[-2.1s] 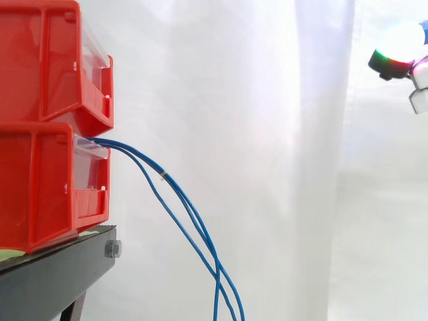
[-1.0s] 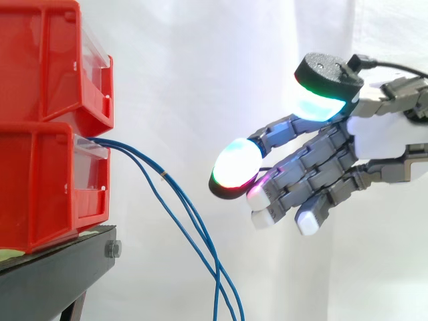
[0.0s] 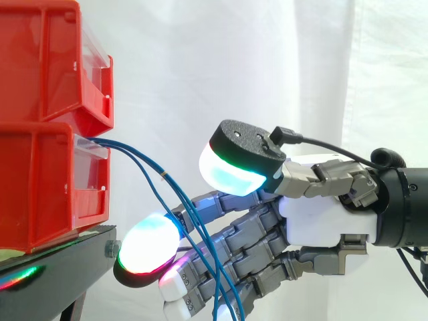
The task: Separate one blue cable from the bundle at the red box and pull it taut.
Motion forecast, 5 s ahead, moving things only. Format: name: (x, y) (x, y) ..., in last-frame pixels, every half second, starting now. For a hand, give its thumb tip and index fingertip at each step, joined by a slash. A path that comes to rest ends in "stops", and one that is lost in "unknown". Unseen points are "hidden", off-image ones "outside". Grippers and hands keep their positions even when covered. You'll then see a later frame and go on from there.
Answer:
blue cable: (175, 218) (175, 218) (175, 218) (175, 218) (175, 218) (177, 218) (175, 217) (173, 218) (173, 218) (178, 216) (185, 213)
five-fingered robot hand: (215, 171)/(137, 259) (217, 145)/(123, 242) (219, 133)/(115, 236) (223, 170)/(125, 275) (227, 174)/(130, 276) (236, 153)/(143, 246) (232, 158)/(139, 249) (228, 166)/(132, 256) (227, 167)/(136, 253) (223, 169)/(140, 244) (217, 170)/(141, 233)

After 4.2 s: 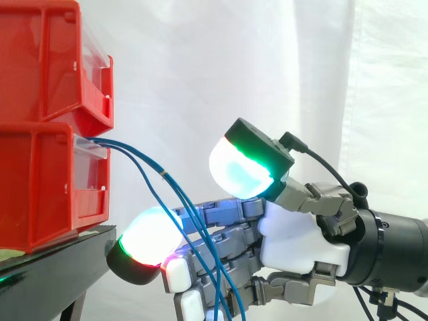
blue cable: (173, 218) (181, 215) (188, 211) (196, 207) (206, 202) (217, 193) (226, 182) (238, 170) (246, 162) (244, 159) (242, 159)
blue cable: (187, 207) (190, 207) (193, 206) (196, 204) (205, 199) (214, 190) (223, 177) (234, 165) (242, 156) (239, 153) (235, 152)
blue cable: (192, 207) (196, 205) (200, 203) (203, 201) (208, 197) (214, 189) (222, 175) (233, 162) (241, 153) (238, 152) (235, 151)
small beige cable tie: (164, 175) (165, 172) (165, 170) (167, 167) (176, 163) (186, 157) (198, 149) (212, 142) (221, 141) (228, 146) (232, 149)
five-fingered robot hand: (226, 169)/(139, 250) (220, 169)/(141, 239) (215, 170)/(142, 228) (211, 172)/(144, 217) (214, 175)/(151, 204) (219, 171)/(161, 192) (229, 158)/(177, 181) (243, 146)/(193, 172) (247, 128)/(200, 170) (243, 127)/(204, 169) (247, 134)/(207, 169)

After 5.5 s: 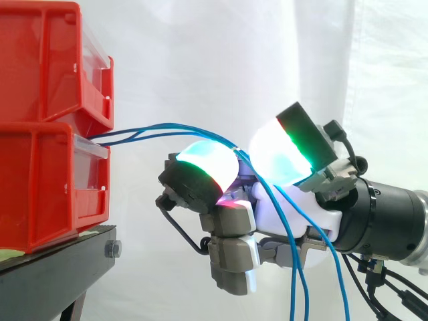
blue cable: (249, 163) (246, 154) (245, 152) (244, 151) (246, 151) (244, 150) (247, 154) (250, 148) (251, 155) (248, 156) (244, 157)
blue cable: (238, 152) (245, 151) (242, 148) (240, 146) (241, 146) (238, 144) (242, 147) (249, 144) (247, 151) (244, 153) (240, 154)
blue cable: (237, 150) (239, 148) (237, 145) (236, 142) (237, 143) (231, 139) (239, 144) (238, 150) (165, 215) (176, 214) (183, 213)
small beige cable tie: (237, 149) (234, 146) (240, 150) (245, 153) (244, 150) (244, 150) (249, 154) (249, 156) (186, 280) (204, 275) (216, 273)
five-fingered robot hand: (265, 154)/(207, 167) (235, 120)/(207, 166) (255, 139)/(208, 164) (268, 150)/(209, 162) (255, 134)/(208, 160) (246, 123)/(209, 159) (266, 142)/(209, 159) (270, 123)/(203, 158) (240, 122)/(208, 165) (235, 116)/(202, 164) (233, 116)/(199, 164)

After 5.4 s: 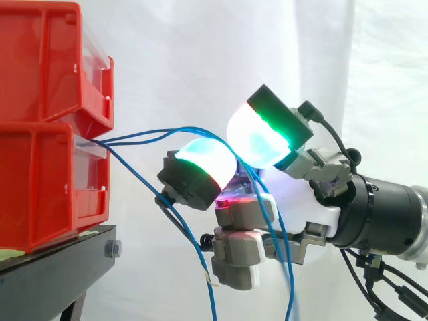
blue cable: (239, 159) (249, 159) (254, 158) (251, 158) (248, 154) (253, 146) (249, 163) (246, 181) (243, 195) (239, 193) (237, 190)
blue cable: (235, 153) (245, 154) (248, 152) (247, 154) (254, 153) (274, 142) (237, 166) (200, 191) (171, 210) (176, 210) (178, 210)
blue cable: (176, 213) (181, 213) (179, 213) (176, 214) (173, 215) (174, 215) (171, 216) (169, 217) stops
small beige cable tie: (209, 280) (217, 278) (214, 279) (213, 285) (214, 289) (215, 289) (213, 292) (211, 296) stops
five-fingered robot hand: (243, 136)/(205, 165) (263, 146)/(211, 165) (242, 129)/(212, 165) (241, 128)/(213, 165) (246, 127)/(213, 159) (241, 111)/(213, 146) (246, 124)/(222, 173) (251, 138)/(230, 201) (252, 149)/(235, 221) (235, 150)/(222, 215) (224, 157)/(213, 210)

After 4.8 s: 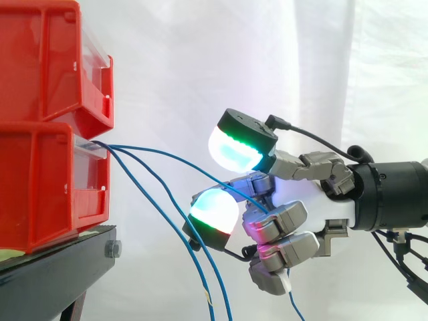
blue cable: (237, 191) (238, 187) (238, 185) (238, 188) (236, 186) (234, 192) (235, 188) (234, 183) (239, 170) (241, 166) (243, 162)
five-fingered robot hand: (224, 150)/(214, 211) (225, 167)/(213, 208) (219, 159)/(212, 207) (216, 160)/(211, 203) (212, 146)/(209, 200) (209, 149)/(205, 202) (207, 152)/(201, 200) (205, 149)/(198, 199) (208, 124)/(201, 178) (207, 124)/(199, 174) (207, 124)/(198, 169)

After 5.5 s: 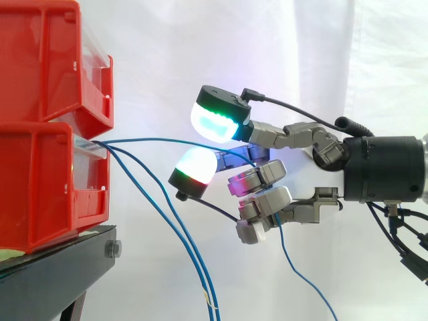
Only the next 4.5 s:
blue cable: (245, 159) (245, 164) (245, 164) (243, 161) (241, 158) (249, 145) (268, 133) (281, 142) (293, 151) (292, 144)
blue cable: (174, 210) (174, 210) (174, 210) (174, 210) (174, 210) (174, 210) (172, 211) (168, 212) (163, 214) (163, 214)
blue cable: (167, 218) (167, 218) (167, 218) (167, 218) (167, 218) (167, 218) (163, 219) (153, 222) (144, 225) (142, 226)
small beige cable tie: (209, 300) (209, 300) (209, 300) (209, 300) (209, 300) (209, 300) (205, 302) (192, 307) (180, 312) (179, 312)
five-fingered robot hand: (206, 124)/(197, 165) (204, 135)/(194, 167) (203, 135)/(193, 167) (202, 129)/(192, 166) (204, 131)/(192, 163) (216, 119)/(204, 148) (241, 104)/(228, 138) (257, 107)/(247, 152) (274, 110)/(266, 167) (274, 119)/(263, 160)

